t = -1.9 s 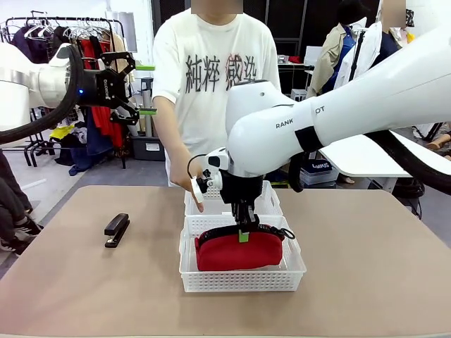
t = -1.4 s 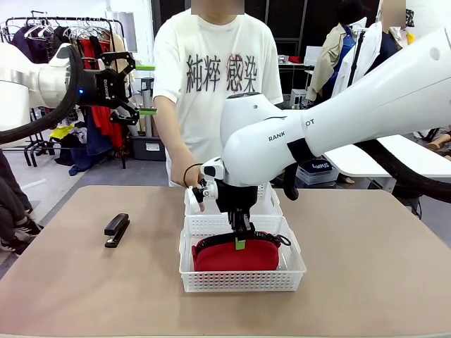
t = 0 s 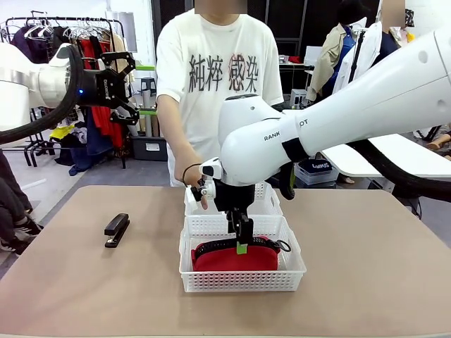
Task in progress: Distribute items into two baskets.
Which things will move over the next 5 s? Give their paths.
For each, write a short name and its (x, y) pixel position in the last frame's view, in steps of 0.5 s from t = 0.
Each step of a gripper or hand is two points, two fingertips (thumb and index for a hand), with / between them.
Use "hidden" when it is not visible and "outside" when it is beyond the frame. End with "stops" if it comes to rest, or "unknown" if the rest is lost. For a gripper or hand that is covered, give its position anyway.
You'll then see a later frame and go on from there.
hand on the left: (201, 183)/(206, 208) (199, 184)/(204, 210) (197, 185)/(202, 211) (196, 186)/(201, 211) (195, 186)/(200, 211) (195, 173)/(201, 195) (183, 157)/(183, 169) (170, 179)/(166, 184) (170, 184)/(165, 190) stops
robot's right gripper: (232, 235)/(239, 253) (234, 220)/(241, 241) (234, 220)/(241, 240) (234, 220)/(241, 240) (234, 220)/(241, 240) (237, 204)/(236, 220) (266, 175)/(252, 173) (283, 150)/(266, 137) (277, 157)/(260, 144) (289, 130)/(274, 102) (306, 87)/(300, 51)

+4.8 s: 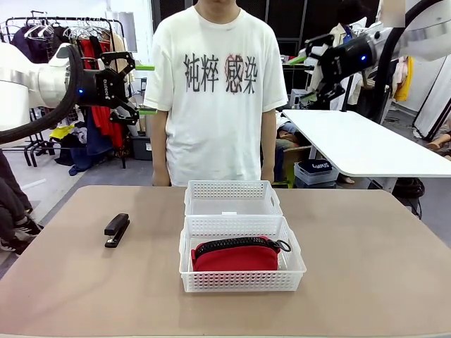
hand on the left: (169, 184)/(164, 190) (169, 184)/(164, 190) (170, 184)/(165, 190) (170, 184)/(166, 190) (171, 184)/(167, 189) (172, 182)/(169, 187) (157, 180)/(148, 193) (138, 178)/(121, 202) (140, 181)/(124, 206) (141, 179)/(125, 204) (144, 176)/(128, 200)
hand on the right: (262, 180)/(267, 187) (262, 180)/(267, 187) (262, 180)/(266, 187) (263, 180)/(267, 187) (264, 180)/(268, 187) (265, 180)/(269, 187) (263, 178)/(265, 184) (259, 175)/(261, 181) (256, 173)/(257, 179) (258, 174)/(260, 180) (262, 174)/(264, 180)
robot's right gripper: (299, 101)/(289, 67) (314, 78)/(313, 40) (325, 74)/(328, 33) (337, 73)/(342, 31) (337, 90)/(341, 49) (335, 102)/(337, 63) stops

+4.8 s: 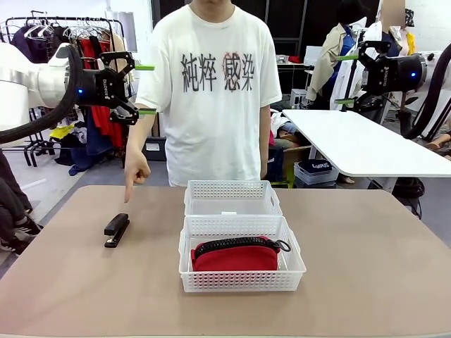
black stapler: (117, 230) (117, 230) (117, 230) (117, 230) (117, 230) (117, 230) (117, 230) (117, 230) (116, 230) (115, 230) (109, 214)
hand on the left: (142, 177)/(126, 202) (147, 174)/(130, 198) (149, 173)/(133, 196) (154, 173)/(138, 195) (158, 172)/(142, 195) (160, 170)/(143, 193) stops
hand on the right: (261, 174)/(262, 180) (265, 175)/(266, 180) (267, 175)/(268, 181) stops
robot's left gripper: (156, 71)/(158, 110) (150, 93)/(143, 128) (138, 130)/(116, 150) (134, 167)/(106, 175) (137, 177)/(109, 184) (132, 180)/(104, 185) (128, 198)/(99, 197) (132, 217)/(102, 216) (129, 229)/(102, 227) (121, 232)/(109, 231) (120, 226)/(110, 226)

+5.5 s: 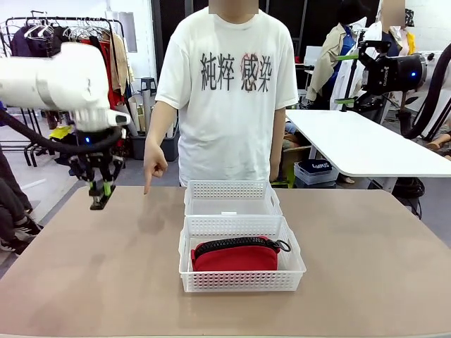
black stapler: (101, 194) (92, 154) (93, 126) (94, 124) (94, 124) (94, 124) (94, 124) (94, 126) (106, 128) (134, 129) (151, 130)
hand on the left: (161, 172)/(146, 194) (162, 159)/(148, 180) (175, 153)/(180, 168) (171, 181)/(167, 185) (188, 161)/(184, 166) (202, 169)/(204, 192) (199, 169)/(202, 193) (202, 165)/(205, 189) (205, 161)/(208, 185) (207, 159)/(210, 183) (208, 158)/(211, 182)
hand on the right: (270, 176)/(271, 182) (270, 176)/(271, 182) (270, 176)/(271, 182) (270, 176)/(271, 182) (268, 176)/(270, 182) (257, 173)/(259, 178) (252, 170)/(253, 176) (258, 173)/(259, 179) (262, 175)/(263, 181) stops
robot's left gripper: (108, 196)/(97, 196) (99, 152)/(88, 152) (99, 125)/(87, 126) (102, 124)/(90, 124) (102, 124)/(90, 125) (102, 124)/(90, 125) (102, 124)/(90, 125) (102, 124)/(90, 125) (106, 132)/(96, 130) (134, 130)/(130, 127) (159, 133)/(157, 130)

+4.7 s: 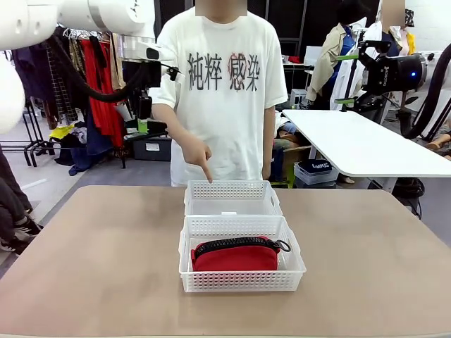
black stapler: (146, 130) (154, 131) (163, 132) (203, 148) (222, 164) (225, 179) (228, 193) (230, 203) (229, 204) (229, 208) (229, 210)
robot's left gripper: (143, 132)/(140, 130) (163, 134)/(161, 131) (160, 135)/(158, 132) (203, 151)/(202, 147) (220, 168)/(221, 163) (221, 187)/(223, 182) (227, 199)/(228, 194) (228, 207)/(228, 202) (228, 208)/(228, 203) (228, 213)/(228, 209) (228, 215)/(229, 206)

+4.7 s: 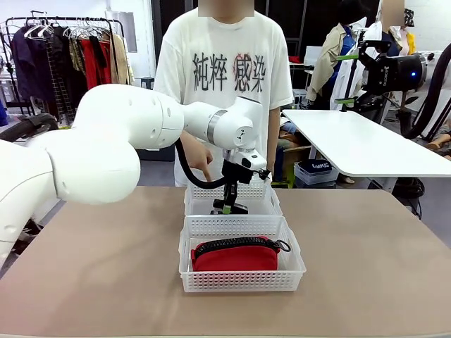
hand on the left: (209, 163)/(211, 187) (208, 163)/(210, 187) (207, 163)/(208, 187) (207, 162)/(208, 186) (208, 160)/(209, 182) (191, 150)/(196, 168) (180, 162)/(180, 172) (179, 175)/(175, 181) (183, 178)/(178, 182) (185, 179)/(180, 183) (186, 181)/(181, 185)
hand on the right: (266, 175)/(268, 181) (265, 174)/(267, 180) (265, 174)/(266, 180) (265, 174)/(267, 180) (266, 175)/(268, 180) (267, 175)/(269, 180) (268, 175)/(270, 180) (270, 175)/(271, 181) (272, 176)/(273, 182) (274, 177)/(275, 182) (276, 177)/(277, 183)
robot's left gripper: (228, 214)/(228, 209) (229, 213)/(229, 202) (229, 209)/(229, 195) (229, 208)/(229, 195) (229, 209)/(229, 195) (226, 187)/(221, 176) (223, 169)/(208, 165) (225, 174)/(210, 170) (225, 173)/(210, 170) (219, 134)/(201, 146) (197, 93)/(186, 117)

